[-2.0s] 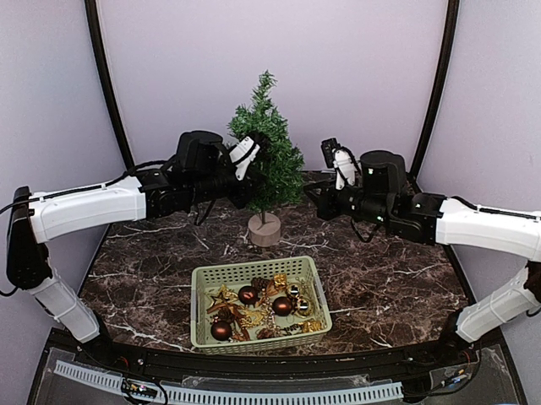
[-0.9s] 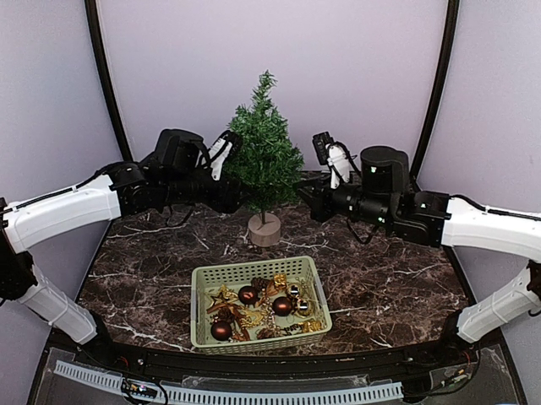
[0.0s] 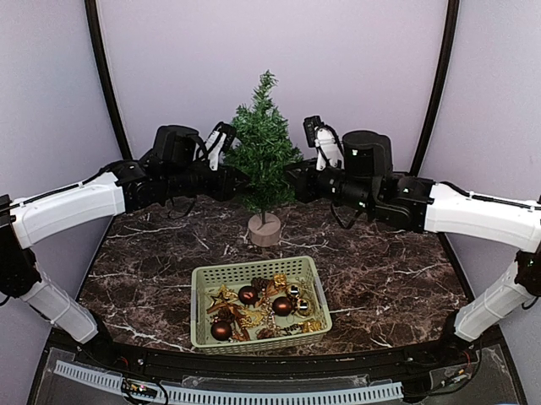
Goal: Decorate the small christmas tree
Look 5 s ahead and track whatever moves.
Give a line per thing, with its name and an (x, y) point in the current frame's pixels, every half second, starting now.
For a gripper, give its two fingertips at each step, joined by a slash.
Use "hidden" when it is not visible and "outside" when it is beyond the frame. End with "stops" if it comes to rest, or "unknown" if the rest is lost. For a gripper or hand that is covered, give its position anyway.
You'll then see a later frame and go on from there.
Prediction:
thin wire string lights: (280, 182) (280, 182) (281, 184) (283, 187) (282, 188) (280, 191) (281, 191) (281, 194) (285, 193) (284, 192) (280, 192)
left gripper: (251, 178)/(249, 182) (248, 181)/(246, 185) (246, 183)/(244, 187) (246, 183)/(244, 187) (246, 183)/(244, 187) (245, 182)/(243, 186) (244, 180)/(242, 185) (239, 180)/(238, 184) (237, 180)/(235, 183) (233, 180)/(232, 183) (231, 175)/(229, 178)
right gripper: (283, 168)/(284, 171) (284, 163)/(285, 166) (288, 171)/(289, 175) (295, 187)/(296, 191) (290, 196)/(291, 199) (284, 205)/(285, 208) (291, 207)/(292, 211) (288, 218)/(289, 221) (296, 208)/(297, 212) (299, 203)/(300, 207) (289, 204)/(290, 207)

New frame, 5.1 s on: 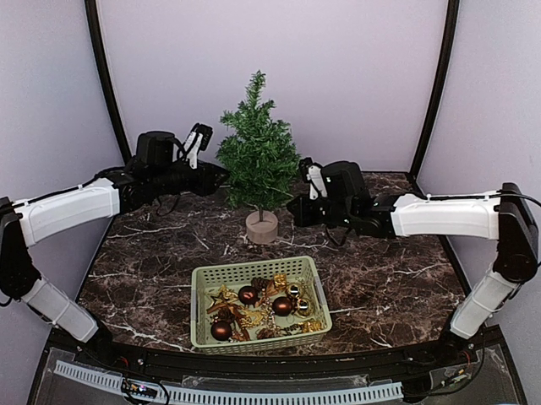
thin wire string lights: (279, 192) (277, 192) (279, 193) (282, 190) (281, 189) (279, 190) (275, 192) (274, 197) stops
left gripper: (230, 173)/(228, 176) (231, 189)/(230, 194) (235, 199)/(234, 202) (232, 196)/(231, 199) (230, 195)/(229, 198) (228, 194)/(227, 197) (225, 193)/(224, 195) (224, 191)/(223, 194) (224, 190)/(223, 193) (224, 190)/(224, 193) (219, 186)/(218, 190)
right gripper: (286, 204)/(287, 208) (282, 206)/(283, 209) (288, 208)/(289, 211) (294, 195)/(295, 199) (293, 187)/(293, 190) (289, 188)/(289, 191) (282, 196)/(283, 200) (280, 210)/(281, 214) (281, 224)/(282, 227) (267, 229)/(268, 232) (281, 226)/(282, 229)

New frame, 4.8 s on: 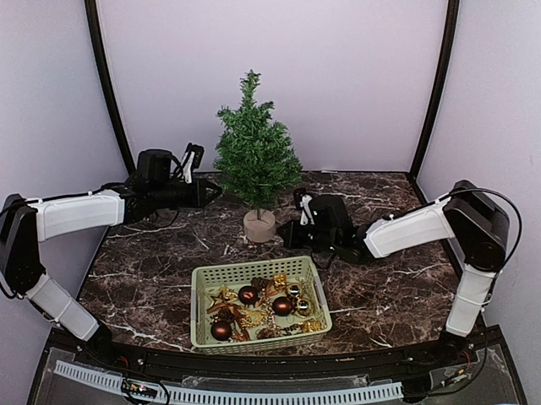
small green christmas tree: (255, 159) (244, 162) (244, 162) (244, 162) (244, 162) (244, 162) (241, 164) (241, 163) (241, 163) (241, 158) (241, 158)
thin wire string lights: (272, 204) (276, 194) (276, 187) (276, 186) (276, 189) (277, 192) (276, 196) (275, 189) (274, 188) (271, 190) (270, 191)
left gripper: (222, 189)/(221, 192) (211, 181)/(211, 184) (205, 177)/(204, 181) (229, 201)/(229, 206) (231, 202)/(230, 205) (226, 199)/(225, 202) (213, 197)/(212, 201) (210, 193)/(209, 197) (210, 193)/(209, 197) (209, 180)/(207, 191) (211, 191)/(210, 196)
right gripper: (276, 229)/(277, 232) (292, 219)/(292, 223) (290, 201)/(291, 204) (292, 193)/(293, 197) (292, 202)/(292, 206) (295, 210)/(296, 213) (301, 203)/(302, 206) (296, 186)/(297, 189) (291, 183)/(292, 187) (283, 195)/(284, 198) (281, 197)/(282, 201)

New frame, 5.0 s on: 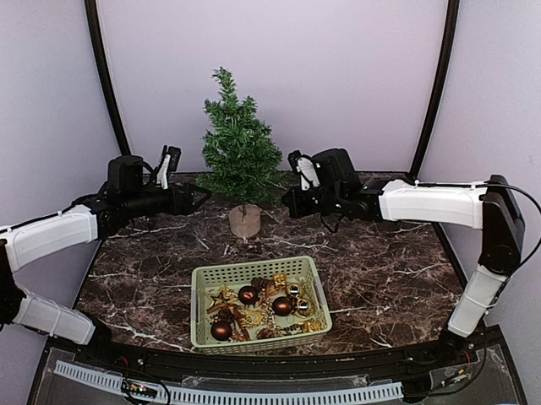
thin wire string lights: (270, 191) (269, 191) (267, 193) (263, 198) (262, 196) (261, 191) (260, 194) (262, 198) (262, 203) (267, 205) (280, 209)
left gripper: (211, 192)/(211, 197) (217, 197)/(216, 200) (213, 190)/(212, 193) (206, 187)/(206, 190) (210, 188)/(209, 192) (222, 199)/(221, 203) (228, 204)/(227, 207) (224, 201)/(223, 204) (224, 201)/(223, 204) (224, 201)/(223, 204) (220, 198)/(219, 202)
right gripper: (281, 197)/(281, 201) (278, 197)/(279, 201) (274, 203)/(275, 206) (267, 211)/(268, 214) (269, 208)/(269, 212) (271, 203)/(272, 207) (270, 208)/(271, 211) (276, 215)/(277, 219) (271, 232)/(272, 237) (273, 239)/(274, 244) (304, 241)/(305, 245)

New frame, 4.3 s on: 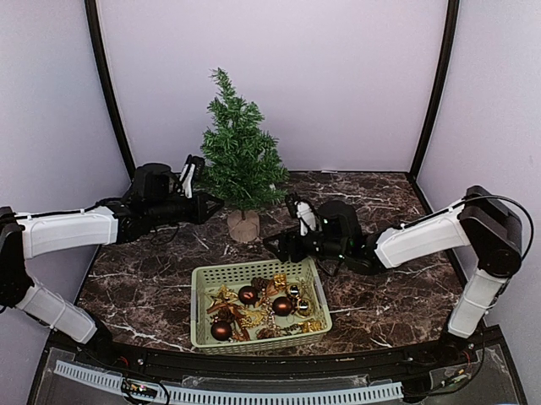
thin wire string lights: (262, 204) (276, 207) (289, 211) (301, 212) (307, 212) (328, 201) (341, 195) (355, 188) (373, 181) (380, 180) (380, 180)
left gripper: (225, 202)/(224, 205) (221, 199)/(220, 203) (217, 196)/(216, 201) (215, 194)/(214, 200) (215, 197)/(214, 204) (215, 216)/(215, 221) (235, 225)/(235, 230) (253, 231)/(252, 237) (262, 224)/(261, 230) (269, 220)/(268, 226) (241, 208)/(241, 216)
right gripper: (263, 239)/(264, 244) (294, 240)/(294, 245) (324, 242)/(325, 246) (348, 245)/(349, 248) (355, 249)/(356, 253) (388, 207)/(389, 211) (406, 185)/(407, 188) (423, 164)/(424, 167) (438, 153)/(438, 157) (447, 151)/(448, 155) (446, 152)/(447, 155)

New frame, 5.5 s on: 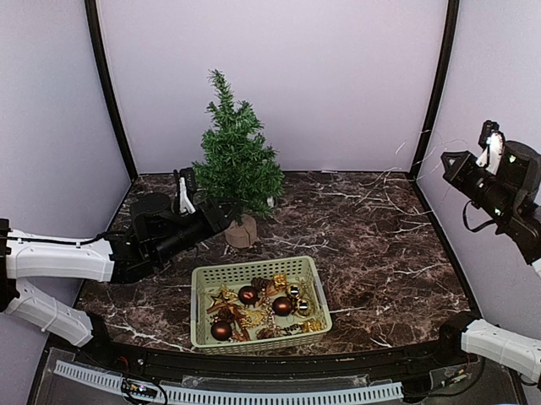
thin wire string lights: (376, 182) (375, 182) (365, 191) (344, 205) (314, 207) (282, 205) (273, 205) (265, 204) (261, 205) (260, 201) (263, 195)
left gripper: (243, 202)/(242, 209) (248, 202)/(248, 208) (252, 198)/(251, 206) (249, 198)/(248, 207) (250, 192)/(249, 198) (249, 196)/(248, 204) (248, 196)/(247, 203) (247, 195)/(246, 201) (246, 194)/(245, 200) (238, 193)/(238, 200) (227, 207)/(227, 213)
right gripper: (441, 154)/(442, 158) (440, 154)/(440, 158) (429, 170)/(430, 174) (415, 199)/(417, 208) (367, 199)/(373, 216) (291, 214)/(292, 218) (272, 216)/(273, 220) (255, 218)/(255, 222) (249, 222)/(250, 226) (260, 218)/(261, 221) (282, 209)/(283, 212)

